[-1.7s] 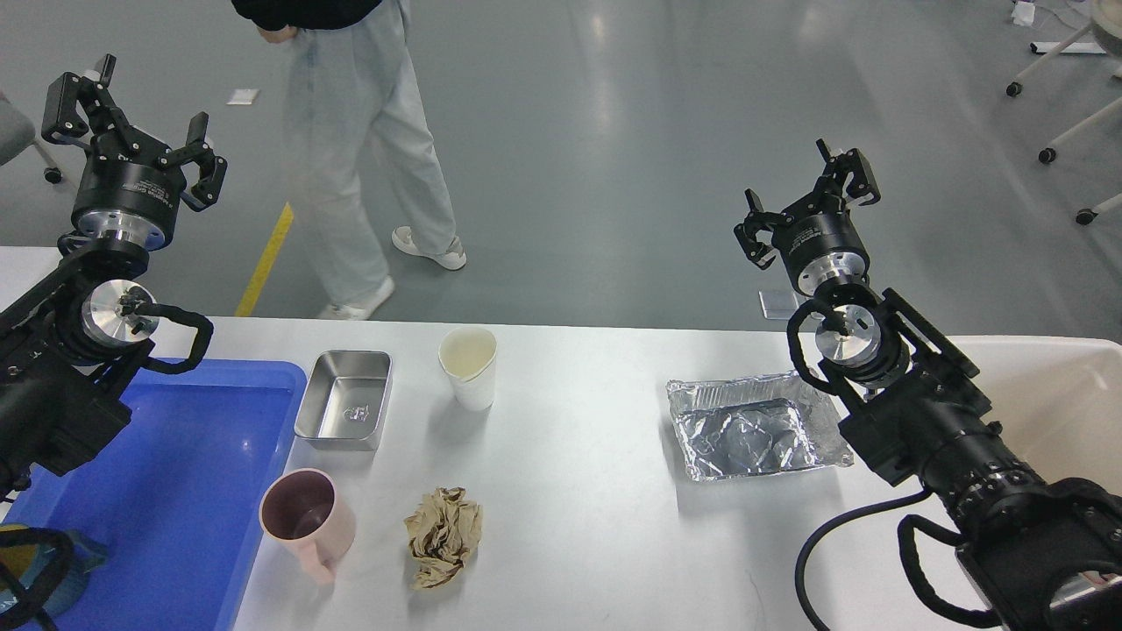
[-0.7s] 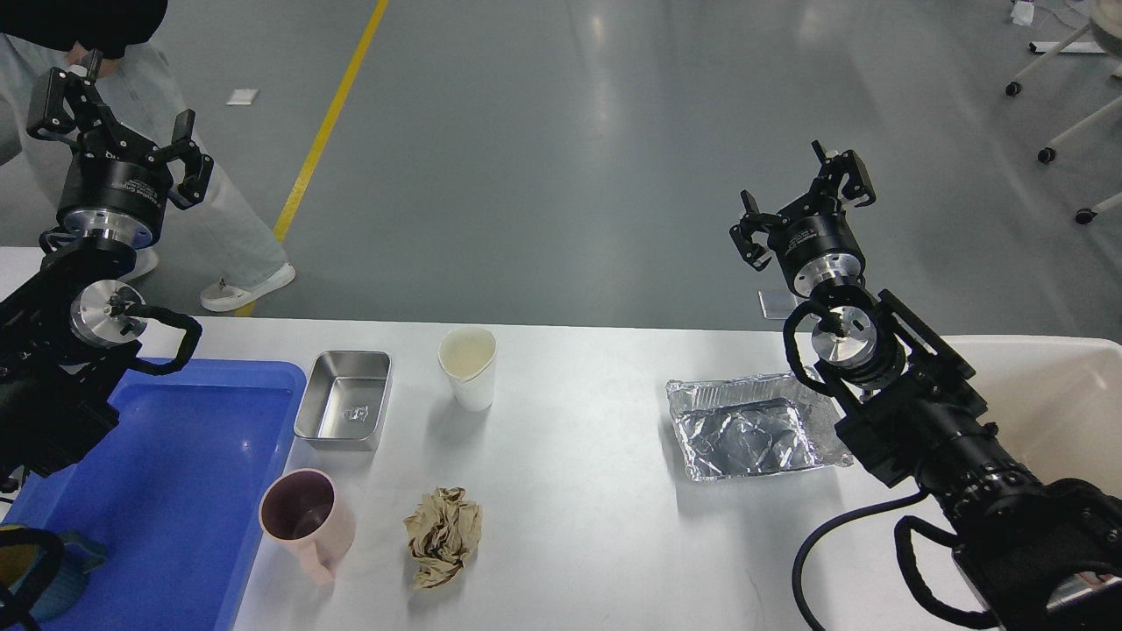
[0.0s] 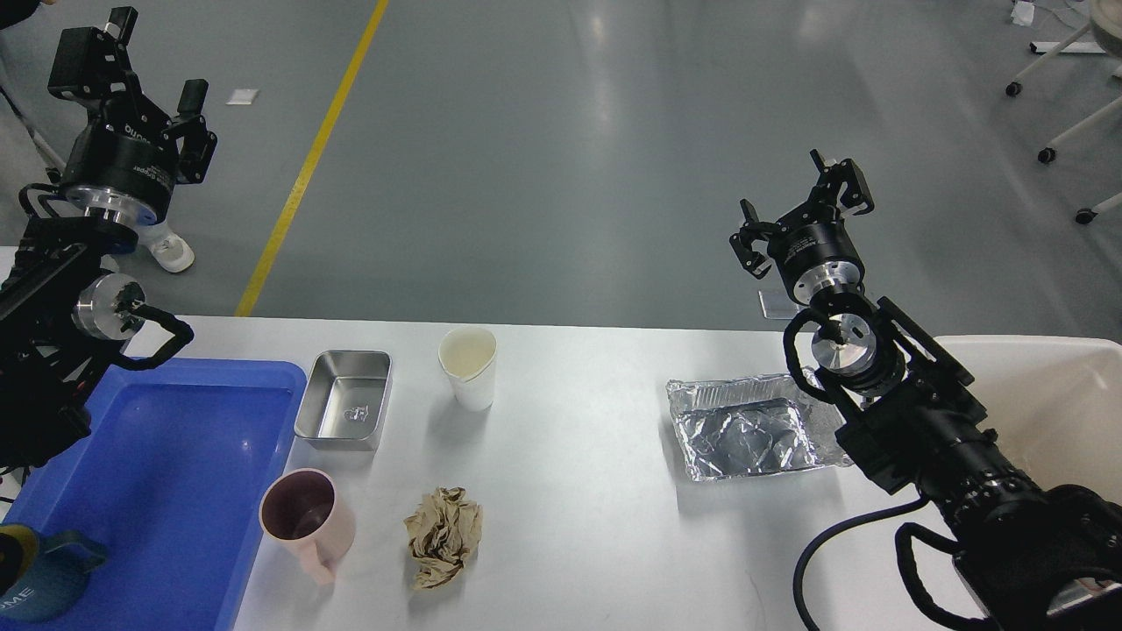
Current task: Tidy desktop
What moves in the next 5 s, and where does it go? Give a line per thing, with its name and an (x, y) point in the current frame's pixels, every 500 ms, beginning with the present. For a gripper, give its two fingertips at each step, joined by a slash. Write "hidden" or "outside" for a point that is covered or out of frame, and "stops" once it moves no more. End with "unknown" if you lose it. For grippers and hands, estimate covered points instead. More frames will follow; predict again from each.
robot's left gripper: (134, 2)/(197, 71) (177, 56)/(201, 128) (205, 249)/(165, 290) (79, 351)/(19, 390) outside (128, 358)/(62, 384) (216, 441)/(150, 456) (260, 476)/(203, 488) (307, 489)/(265, 497) (296, 508)/(272, 513) (285, 521)/(285, 521)
robot's right gripper: (809, 149)/(746, 194) (810, 158)/(748, 203) (803, 161)/(741, 206) (800, 162)/(739, 208) (797, 164)/(736, 209) (799, 168)/(738, 213) (805, 173)/(744, 217) (806, 174)/(745, 219) (814, 177)/(753, 221) (821, 175)/(760, 220) (826, 186)/(765, 230)

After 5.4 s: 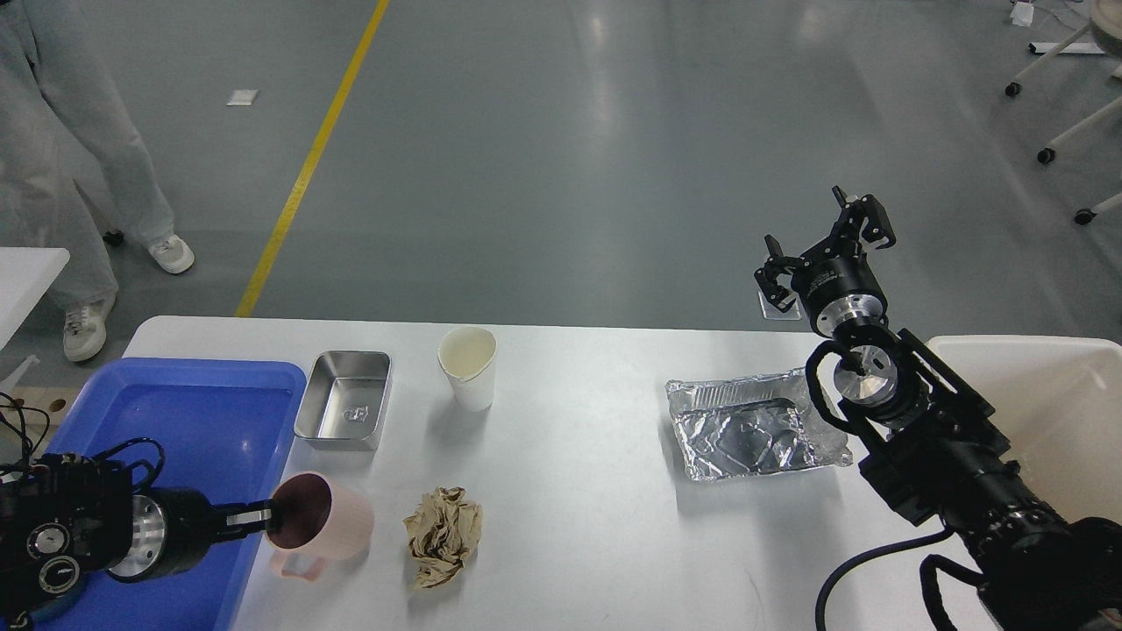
pink mug: (321, 522) (222, 498) (121, 465) (63, 377) (46, 370) (89, 472) (117, 541) (149, 565) (145, 570) stops
robot's left gripper: (272, 512)/(272, 512) (168, 489)/(168, 489) (48, 445)/(47, 445) outside outside (44, 472)/(42, 472) (59, 537)/(57, 538) (102, 558)/(97, 559) (110, 554)/(64, 565) (107, 449)/(31, 469) (70, 246)/outside
robot's right gripper: (832, 185)/(771, 230) (829, 183)/(768, 227) (829, 184)/(768, 229) (827, 182)/(766, 226) (827, 183)/(766, 227) (829, 187)/(769, 231) (830, 196)/(770, 239) (832, 212)/(773, 255) stops

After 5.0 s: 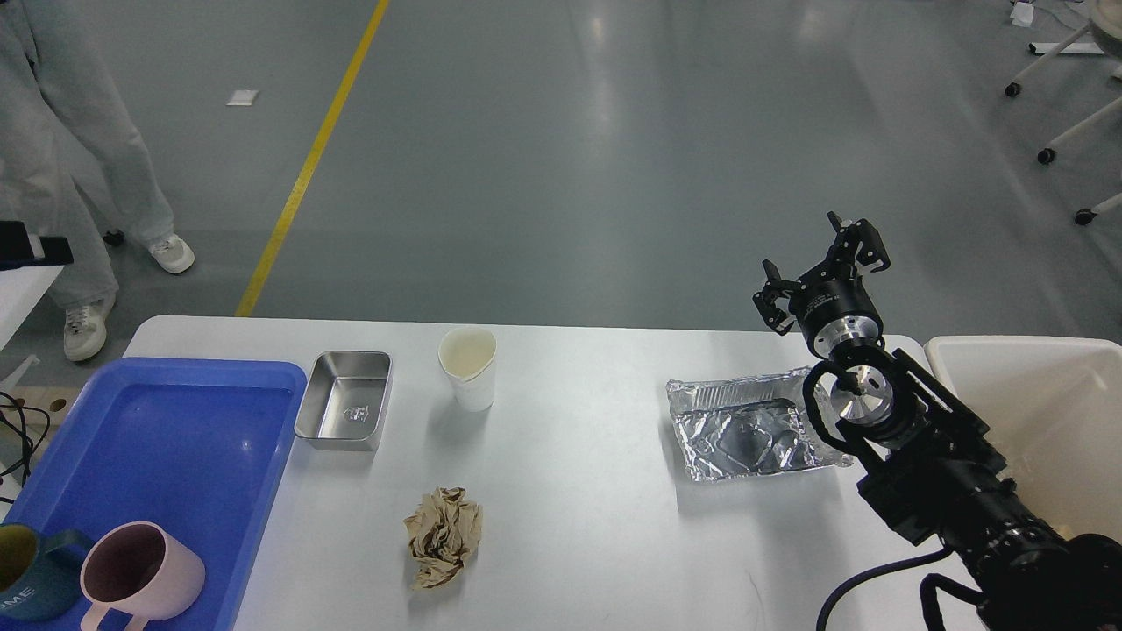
small steel tray: (344, 398) (344, 398) (344, 398) (344, 398) (344, 398) (344, 398) (344, 398) (346, 397) (354, 396) (349, 353) (334, 293)
robot's left gripper: (65, 239)/outside outside (114, 218)/(50, 252) (263, 325)/(204, 345) (305, 359)/(251, 380) (322, 379)/(277, 397) (318, 386)/(290, 397) (317, 401)/(297, 408) (317, 413)/(317, 413) (328, 397)/(328, 397) (298, 310)/(298, 310)
robot's right gripper: (828, 211)/(769, 255) (824, 213)/(766, 256) (826, 215)/(768, 259) (833, 223)/(775, 267) (843, 232)/(786, 276) (850, 237)/(793, 281) (845, 239)/(789, 284) (854, 235)/(798, 280) stops

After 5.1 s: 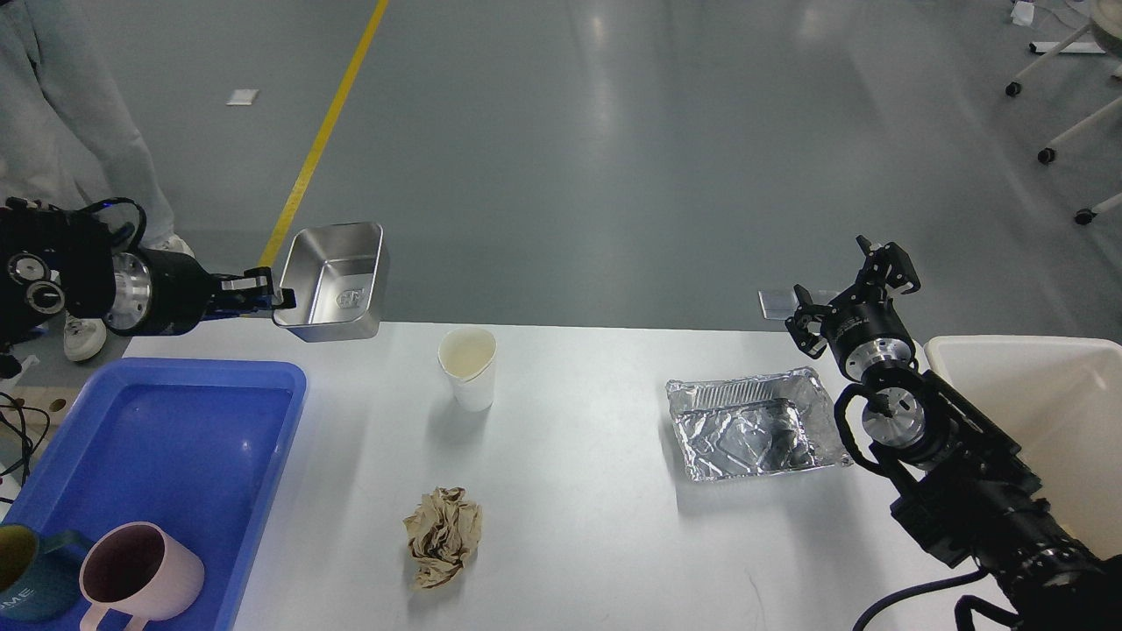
small steel tray: (331, 280) (252, 262) (170, 266) (150, 375) (175, 411) (205, 428) stops
robot's left gripper: (286, 293)/(286, 293) (194, 228)/(194, 228) (104, 312)/(102, 313) (98, 414)/(96, 415) (136, 448)/(132, 450) (172, 454)/(166, 458) (178, 433)/(136, 459) (188, 227)/(152, 273) outside/(115, 37) (72, 0)/(162, 66) (224, 134)/(302, 171)
robot's right gripper: (857, 235)/(800, 279) (849, 232)/(793, 277) (850, 238)/(794, 283) (854, 242)/(798, 287) (857, 254)/(802, 298) (863, 256)/(808, 300) (863, 256)/(808, 300) (862, 253)/(807, 297) (869, 246)/(813, 290) (876, 244)/(820, 289) (891, 226)/(833, 272)

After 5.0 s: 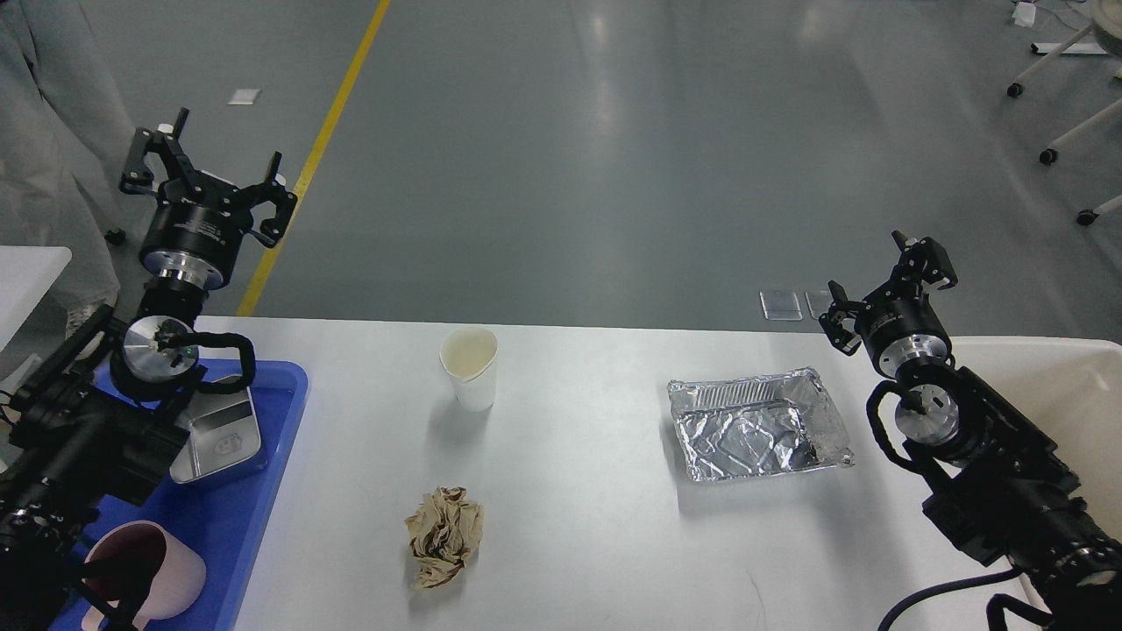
robot's left gripper: (216, 128)/(296, 166) (219, 137)/(299, 173) (189, 109)/(268, 157) (313, 157)/(334, 230) (181, 104)/(265, 155) (134, 121)/(221, 171) (119, 125)/(208, 174) (122, 125)/(209, 174) (127, 125)/(214, 176) (122, 126)/(209, 177) (114, 122)/(201, 174)
robot's right gripper: (892, 228)/(834, 274) (935, 184)/(873, 234) (944, 214)/(927, 272) (1043, 252)/(1079, 292) (1105, 275)/outside outside outside (1111, 384)/outside (1065, 378)/outside (932, 416)/(988, 429) (837, 376)/(893, 379)

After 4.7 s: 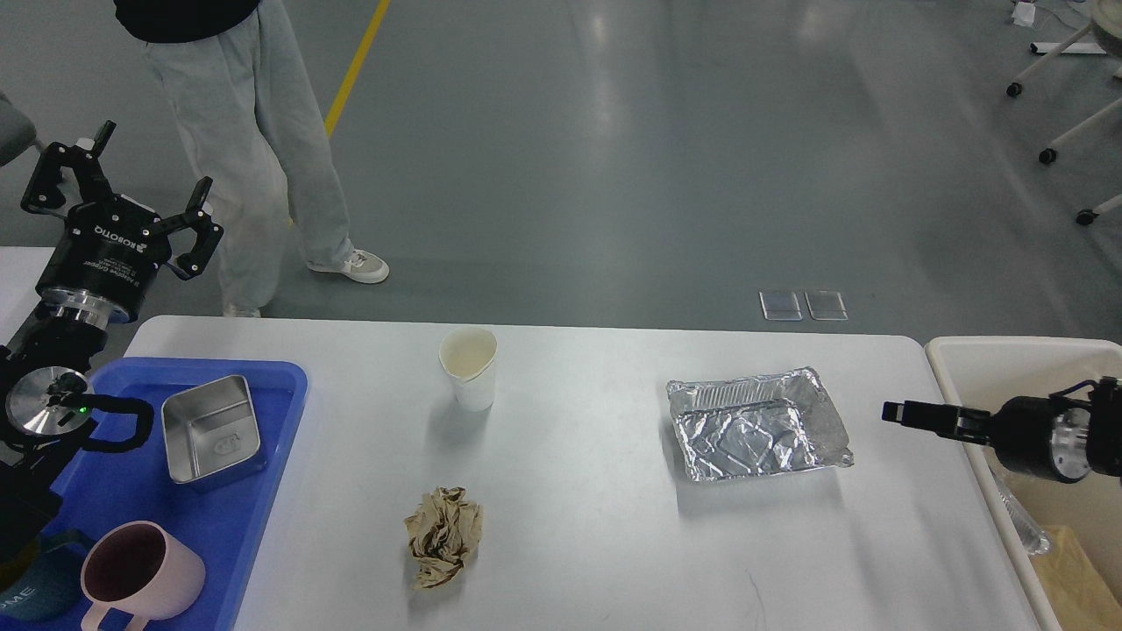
aluminium foil tray: (757, 426) (757, 426) (757, 426) (754, 428) (736, 431) (724, 407) (701, 390) (674, 374) (632, 363) (605, 371) (607, 378)
robot's left gripper: (120, 124)/(207, 176) (114, 123)/(201, 174) (114, 119)/(201, 171) (113, 116)/(201, 168) (111, 117)/(199, 169) (110, 118)/(197, 171) (101, 111)/(189, 166) (104, 111)/(191, 165) (96, 110)/(183, 166) (85, 83)/(165, 145) (215, 169)/(203, 222)
robot's right gripper: (873, 404)/(926, 414) (812, 391)/(867, 391) (781, 405)/(825, 400) (792, 418)/(803, 417) (788, 427)/(788, 427) (777, 403)/(777, 403) (765, 364)/(765, 364) (776, 324)/(776, 324) (685, 357)/(685, 357) (663, 365)/(663, 365) (668, 371)/(668, 371)

